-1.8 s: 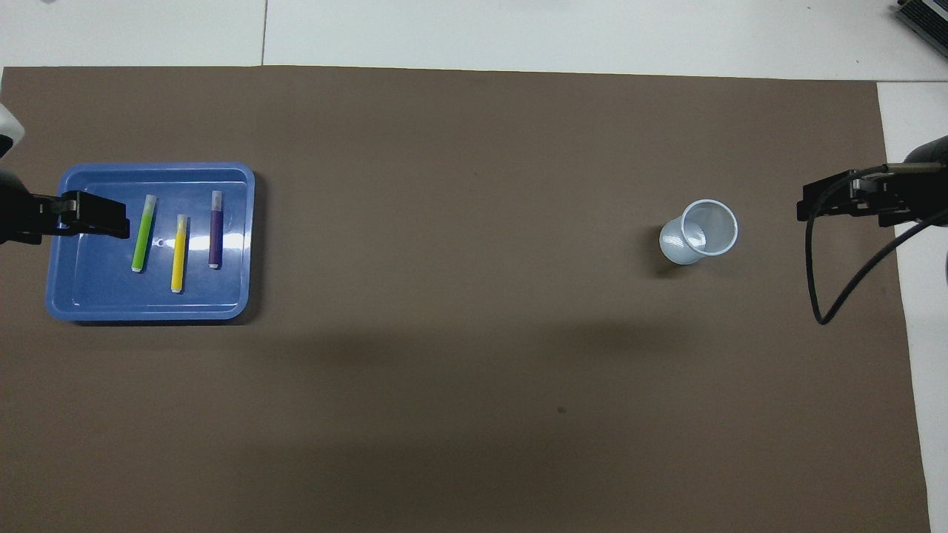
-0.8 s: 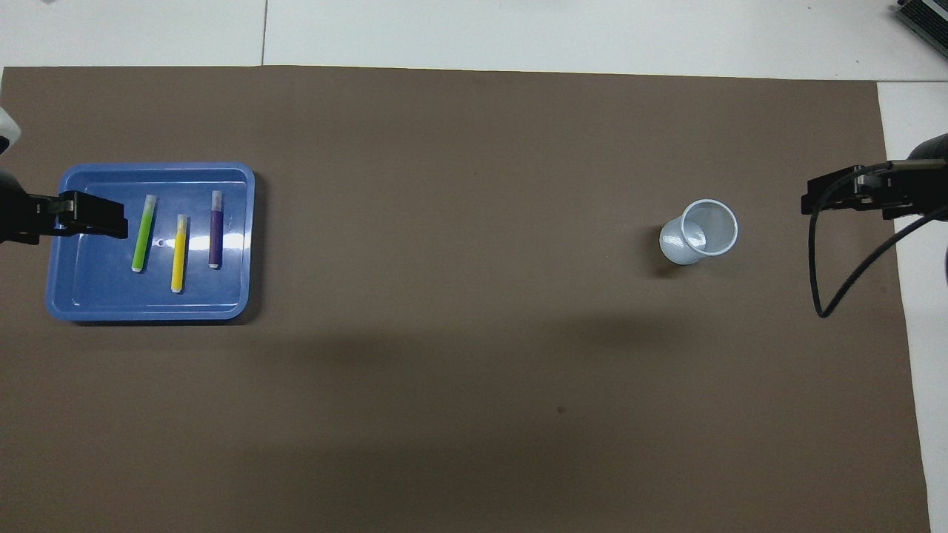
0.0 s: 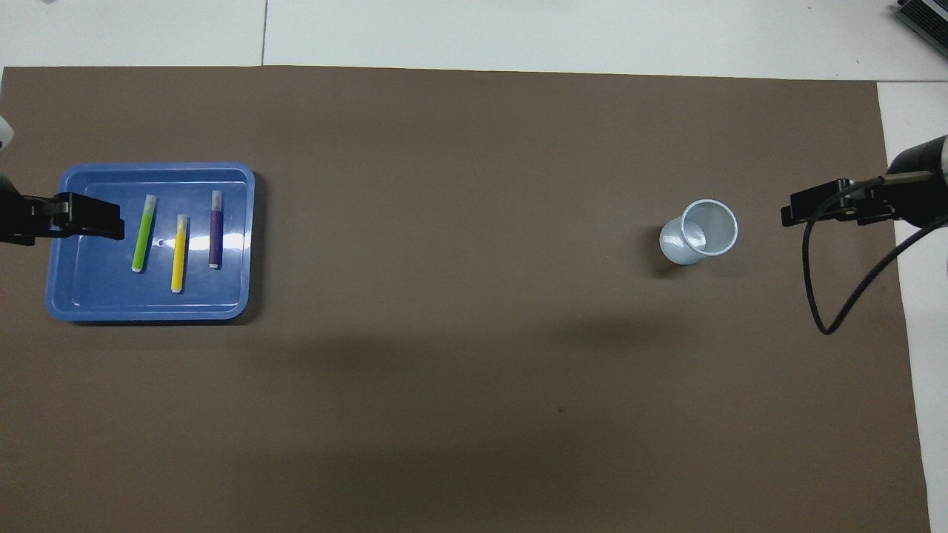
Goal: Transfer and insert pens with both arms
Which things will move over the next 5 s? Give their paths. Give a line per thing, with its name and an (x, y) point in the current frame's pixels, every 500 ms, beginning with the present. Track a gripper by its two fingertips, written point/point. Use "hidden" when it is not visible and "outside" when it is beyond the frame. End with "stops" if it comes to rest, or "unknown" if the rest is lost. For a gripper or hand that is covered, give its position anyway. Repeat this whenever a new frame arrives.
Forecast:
robot's left gripper: (114, 228)/(29, 234) (116, 230)/(31, 232) (116, 230)/(31, 232) (130, 225)/(49, 228) (130, 234)/(57, 236) (138, 214)/(73, 214) (173, 203)/(116, 204) (193, 203)/(140, 204) (208, 213)/(161, 214) (213, 219)/(167, 219) (224, 224)/(185, 223)
robot's right gripper: (858, 216)/(787, 218) (863, 216)/(788, 219) (853, 216)/(775, 219) (853, 216)/(775, 218) (846, 217)/(767, 217) (843, 217)/(765, 217) (846, 219)/(767, 219) (849, 222)/(770, 223) stops

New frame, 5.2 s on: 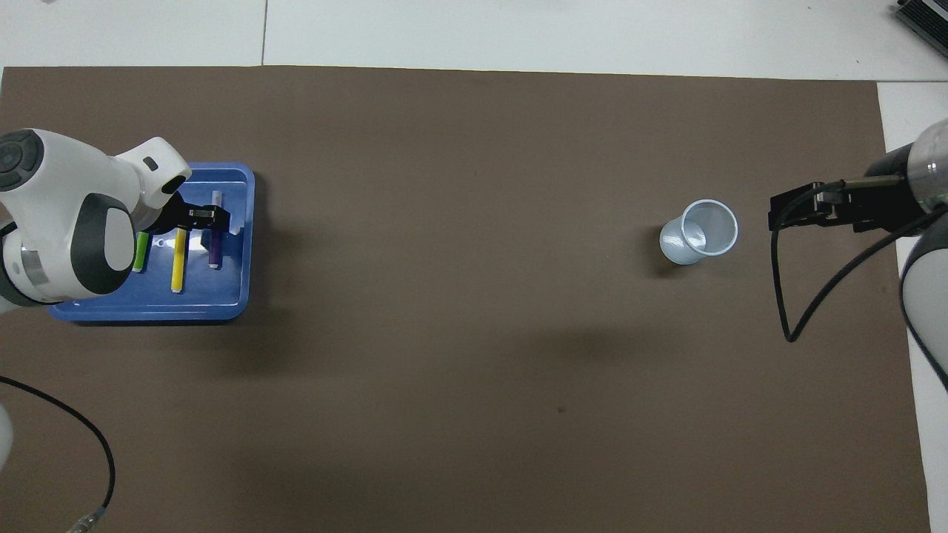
purple pen: (216, 230) (216, 230) (216, 230) (216, 230) (217, 230) (218, 230) (203, 227) (186, 220) (210, 231) (284, 241) (332, 243)
robot's left gripper: (224, 223)/(189, 222) (224, 224)/(192, 224) (226, 227)/(196, 227) (223, 230)/(207, 230) (223, 230)/(207, 229) (219, 230)/(210, 230) (200, 225)/(191, 225) (186, 217)/(176, 217) (212, 229)/(203, 232) (290, 236)/(283, 244) (361, 239)/(356, 249)
robot's right gripper: (854, 223)/(775, 222) (853, 223)/(774, 222) (852, 223)/(773, 222) (852, 222)/(773, 221) (852, 222)/(773, 221) (852, 222)/(773, 221) (851, 223)/(772, 222) (851, 223)/(772, 222) (839, 223)/(760, 224) (777, 232)/(707, 235) (726, 249)/(670, 241)

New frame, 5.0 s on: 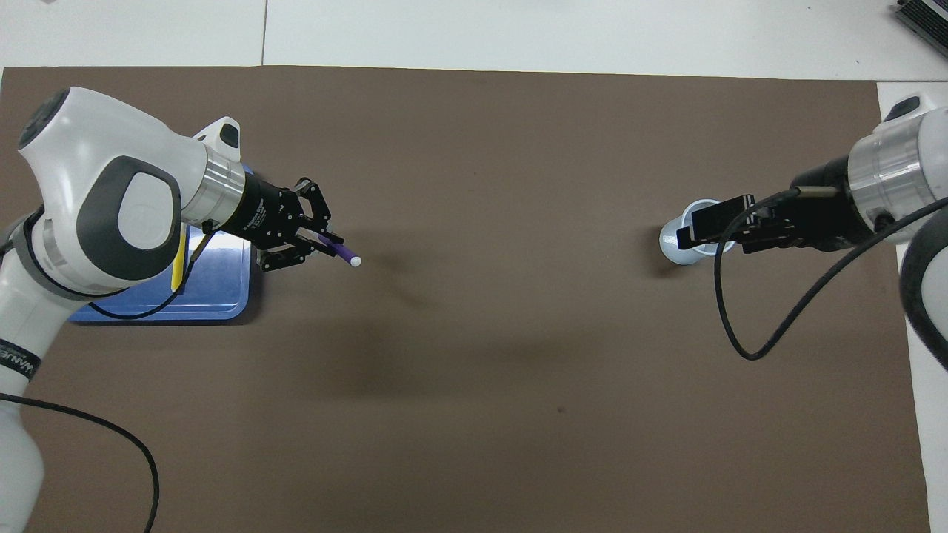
purple pen: (326, 243) (404, 247) (460, 250) (505, 261) (530, 255) stops
robot's left gripper: (354, 240)/(349, 249) (434, 241)/(431, 252) (466, 240)/(465, 251) (513, 253)/(512, 264) (533, 246)/(533, 258) stops
robot's right gripper: (731, 249)/(674, 242) (666, 249)/(616, 225) (657, 247)/(611, 220) (617, 230)/(578, 206) (608, 253)/(571, 234) (601, 263)/(567, 247) (598, 264)/(564, 249) (578, 264)/(545, 251) (575, 260)/(550, 250) (565, 249)/(555, 245) (565, 249)/(555, 245)

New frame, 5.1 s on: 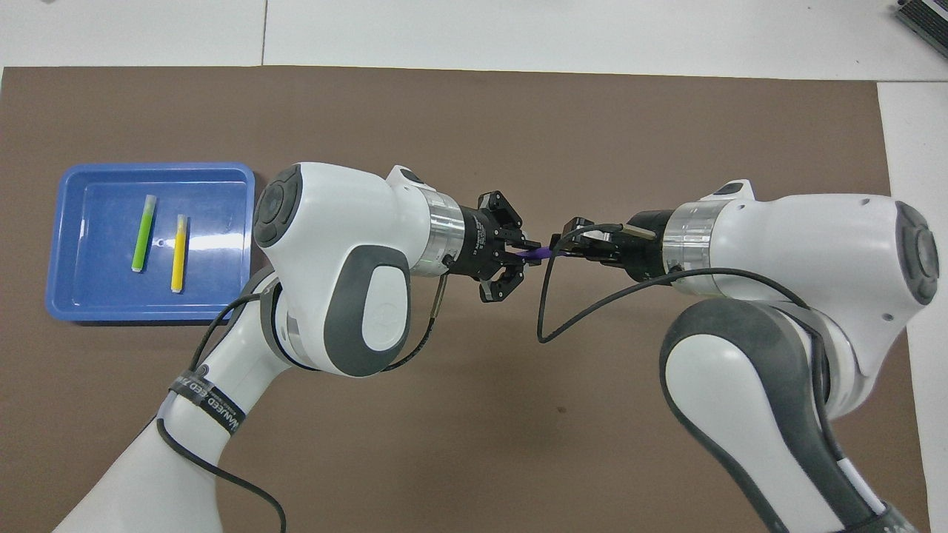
purple pen: (535, 255) (563, 250) (632, 241) (699, 231) (746, 221) (747, 212) (733, 213) (718, 227) (713, 227) (702, 231) (688, 235)
robot's left gripper: (534, 246)/(534, 257) (530, 228)/(532, 275) (518, 228)/(514, 292) (497, 256)/(474, 314) (436, 276)/(389, 311) (354, 261)/(297, 277) (282, 248)/(224, 251) (219, 231)/(165, 237) (211, 227)/(158, 232) (204, 226)/(153, 230) (195, 231)/(146, 234)
robot's right gripper: (565, 249)/(555, 245) (575, 245)/(565, 242) (684, 227)/(673, 229) (765, 217)/(754, 222) (782, 210)/(770, 216) (774, 196)/(763, 201) (759, 200)/(748, 205) (770, 197)/(733, 212) (785, 192)/(729, 214) stops

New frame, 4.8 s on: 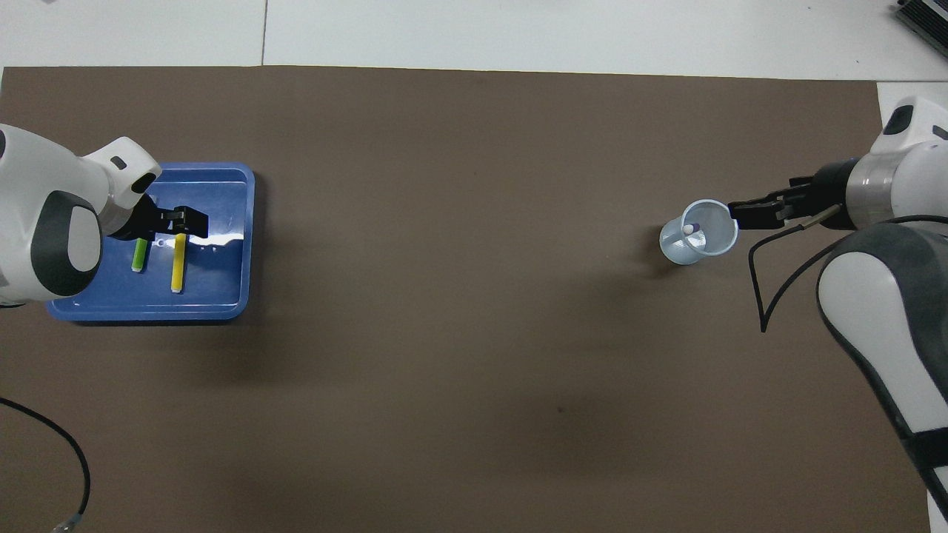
yellow pen: (179, 253) (179, 253) (179, 253) (179, 253) (179, 253) (175, 245) (173, 238) (200, 245) (258, 254) (310, 252) (357, 247)
robot's left gripper: (201, 230)/(152, 233) (189, 234)/(145, 236) (190, 242)/(158, 243) (191, 246)/(161, 246) (185, 247)/(170, 247) (179, 242)/(169, 242) (175, 229)/(166, 229) (207, 239)/(198, 241) (267, 247)/(260, 254) (322, 245)/(317, 254) (375, 241)/(372, 251)
robot's right gripper: (790, 187)/(733, 211) (790, 197)/(732, 218) (782, 203)/(723, 221) (774, 211)/(715, 226) (753, 235)/(694, 239) (686, 256)/(631, 243) (636, 267)/(587, 242) (597, 278)/(547, 244) (572, 284)/(524, 242) (539, 277)/(493, 234) (517, 262)/(483, 229)

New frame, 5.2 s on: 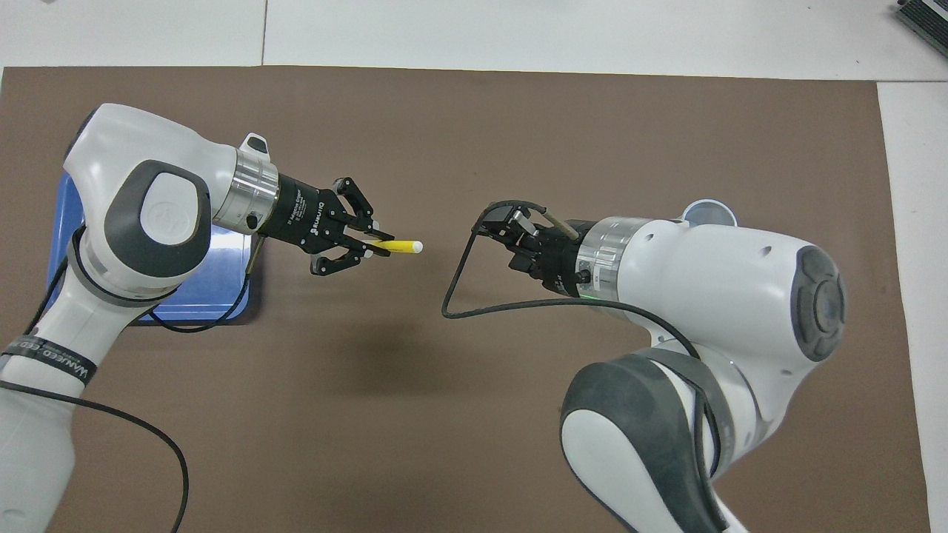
yellow pen: (381, 246) (434, 248) (443, 249) (446, 250) (451, 248) (466, 242) (535, 242) (645, 242) (717, 235) (761, 227) (758, 225)
robot's left gripper: (400, 236)/(398, 247) (437, 241)/(435, 251) (449, 244)/(447, 255) (449, 243)/(447, 253) (450, 240)/(448, 251) (446, 221)/(437, 275) (399, 243)/(373, 299) (378, 263)/(334, 303) (308, 261)/(257, 280) (253, 243)/(200, 250) (201, 218)/(149, 220)
robot's right gripper: (505, 258)/(470, 229) (501, 255)/(465, 235) (485, 258)/(455, 243) (474, 251)/(464, 247) (475, 248)/(465, 244) (480, 243)/(469, 239) (535, 243)/(525, 241) (661, 237)/(649, 239) (730, 228)/(717, 232) (784, 220)/(772, 227) (775, 212)/(762, 219)

